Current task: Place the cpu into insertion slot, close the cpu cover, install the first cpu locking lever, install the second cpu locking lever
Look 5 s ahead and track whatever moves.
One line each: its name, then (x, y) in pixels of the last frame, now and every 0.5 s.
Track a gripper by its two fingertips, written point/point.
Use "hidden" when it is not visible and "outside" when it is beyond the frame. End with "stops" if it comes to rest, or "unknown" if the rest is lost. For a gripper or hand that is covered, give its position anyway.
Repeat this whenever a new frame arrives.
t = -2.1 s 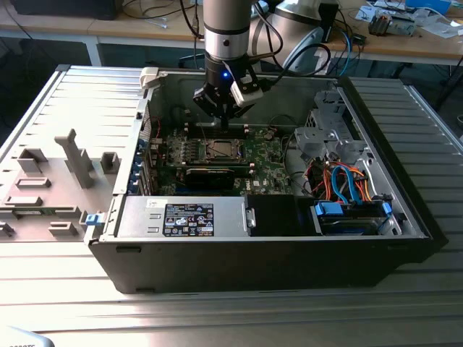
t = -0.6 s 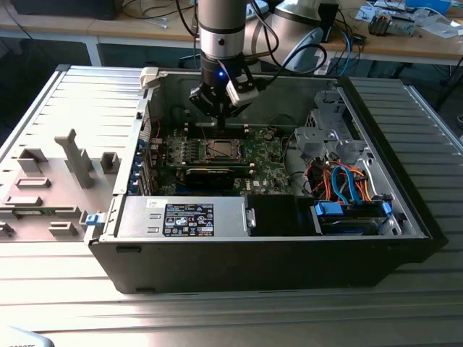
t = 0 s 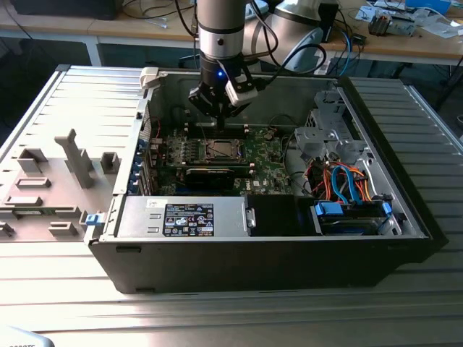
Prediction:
gripper: (221, 130)/(221, 129) (221, 129)/(221, 129) (220, 129)/(220, 129) (219, 129)/(219, 129) (218, 129)/(218, 129) (218, 129)/(217, 129) (217, 129)/(216, 129) (214, 129)/(214, 129) stops

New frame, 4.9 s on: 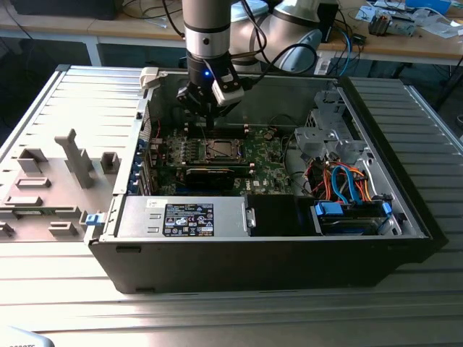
gripper: (211, 129)/(211, 129) (210, 129)/(210, 129) (209, 129)/(209, 129) (209, 129)/(208, 129) (208, 129)/(208, 129) (207, 129)/(207, 129) (207, 129)/(206, 129) (206, 129)/(206, 129) (204, 129)/(204, 129) (202, 128)/(201, 128) (200, 128)/(199, 128)

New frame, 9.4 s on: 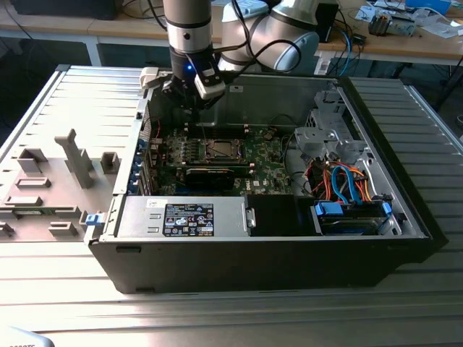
metal CPU locking lever: (204, 131) (204, 131) (205, 130) (205, 130) (206, 130) (206, 130) (207, 130) (219, 132) stops
gripper: (197, 122)/(197, 122) (199, 122)/(198, 122) (200, 122)/(200, 122) (201, 122)/(201, 122) (202, 122)/(202, 122) (203, 122)/(203, 122) (205, 122)/(205, 122) stops

